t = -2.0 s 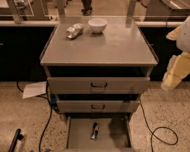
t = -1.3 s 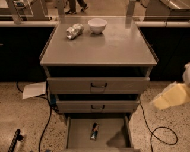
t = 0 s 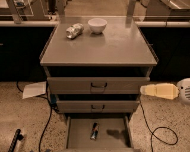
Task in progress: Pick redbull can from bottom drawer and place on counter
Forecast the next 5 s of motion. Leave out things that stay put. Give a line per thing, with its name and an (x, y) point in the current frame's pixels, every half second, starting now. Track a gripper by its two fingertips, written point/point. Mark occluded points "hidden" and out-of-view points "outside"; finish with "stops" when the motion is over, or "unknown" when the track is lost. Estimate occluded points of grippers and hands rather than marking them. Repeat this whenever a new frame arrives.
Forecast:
robot gripper: (141, 90)/(143, 91) (134, 94)/(136, 95) (126, 98)/(129, 99) (113, 99)/(115, 101) (106, 103)/(109, 105) (100, 112)/(102, 115) (92, 123)/(95, 126) (87, 131)/(90, 134) (84, 132)/(88, 135) (83, 129)/(87, 132) (82, 126)/(87, 129)

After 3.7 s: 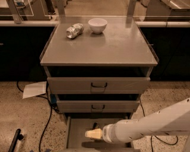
robot gripper: (85, 134)/(89, 137) (84, 131)/(88, 134) (83, 128)/(87, 131) (82, 126)/(87, 129) (83, 126)/(90, 131) (88, 123)/(93, 131) (90, 120)/(94, 131) (90, 120)/(95, 130) (89, 120)/(95, 131) (85, 120)/(97, 131) (81, 120)/(99, 131)

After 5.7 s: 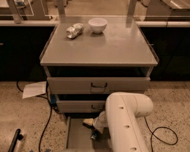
red bull can: (95, 131) (95, 131) (95, 131) (95, 131) (94, 131) (94, 131) (94, 131) (93, 132) (90, 136) (90, 138) (94, 137)
robot gripper: (83, 121)/(102, 133) (85, 122)/(102, 133) (85, 123)/(103, 134) (88, 125)/(100, 132) (90, 127)/(98, 132) (91, 127)/(97, 132) (91, 127)/(97, 132) (91, 129)/(96, 133) (89, 133)/(93, 137) (89, 136)/(92, 139) (93, 135)/(95, 138)

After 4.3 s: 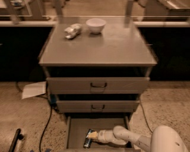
red bull can: (89, 139) (92, 138) (96, 137) (99, 136) (96, 138) (95, 134) (94, 132) (94, 130) (93, 128) (95, 118) (96, 107)
robot gripper: (88, 136)/(91, 139) (92, 135)/(94, 139) (96, 135)/(98, 138) (98, 134)/(100, 137) (96, 135)/(98, 139) (94, 132)/(96, 135) (93, 130)/(95, 134) (93, 129)/(95, 134) (91, 127)/(94, 132) (93, 117)/(95, 122) (94, 106)/(96, 111)

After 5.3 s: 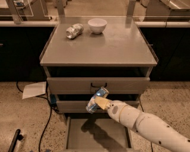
red bull can: (97, 100) (97, 95) (96, 91) (95, 85) (97, 74) (98, 61) (97, 53) (97, 50) (99, 50) (101, 49) (100, 48)
robot gripper: (95, 99)/(97, 103) (94, 94)/(96, 99) (93, 90)/(95, 94) (92, 84)/(95, 88) (95, 71)/(97, 77) (95, 58)/(97, 64) (95, 50)/(97, 56) (95, 47)/(97, 53) (97, 46)/(100, 52) (98, 46)/(101, 52) (98, 45)/(101, 51)

